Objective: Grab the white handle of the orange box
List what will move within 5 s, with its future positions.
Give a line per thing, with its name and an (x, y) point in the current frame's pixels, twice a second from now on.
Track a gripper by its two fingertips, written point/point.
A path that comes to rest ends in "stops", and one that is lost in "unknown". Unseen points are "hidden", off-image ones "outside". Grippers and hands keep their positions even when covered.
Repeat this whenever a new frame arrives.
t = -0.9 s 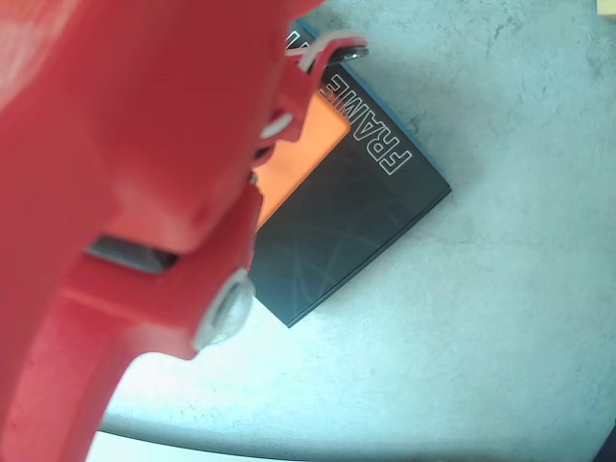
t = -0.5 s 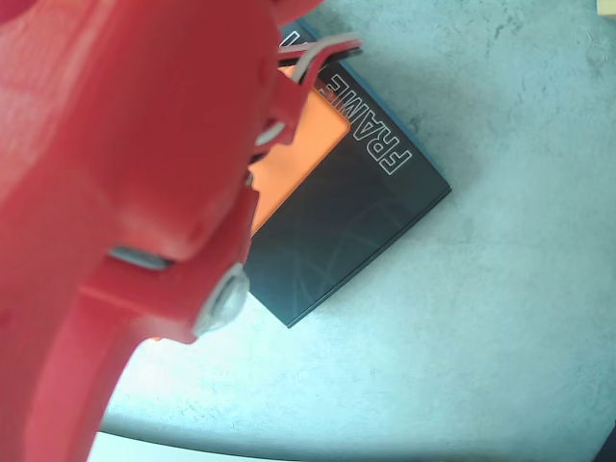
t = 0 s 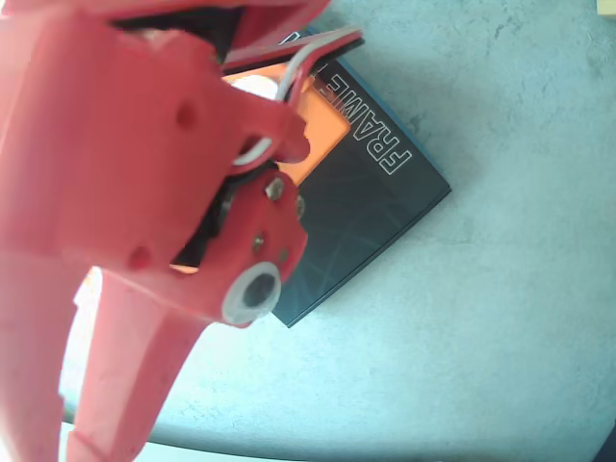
orange box with white handle: (212, 196) (212, 196) (212, 196) (212, 196) (212, 196) (212, 196) (207, 193) (204, 189) (208, 198) (211, 208) (229, 325)
red robot gripper: (40, 460)/(85, 460) (117, 336)/(188, 369) (134, 266)/(209, 296) (135, 248)/(203, 257) (160, 228)/(222, 221) (192, 194)/(244, 179) (204, 193)/(234, 184) (201, 185)/(239, 173) (209, 184)/(240, 174) (216, 184)/(242, 174) (174, 297)/(215, 279)

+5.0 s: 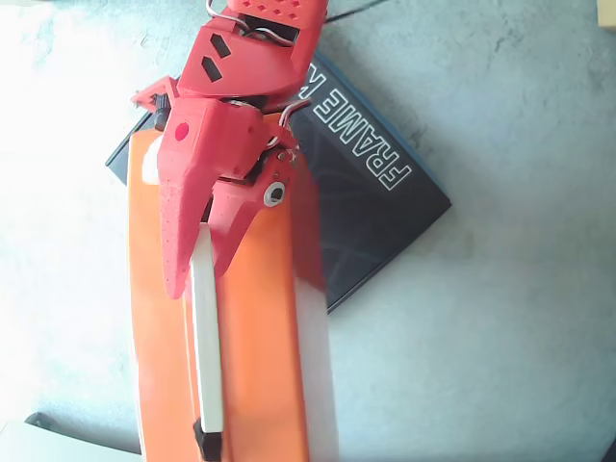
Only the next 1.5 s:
orange box with white handle: (229, 325) (316, 289) (361, 313) (385, 332)
red robot gripper: (174, 297)/(215, 279) (114, 439)/(133, 438) outside outside

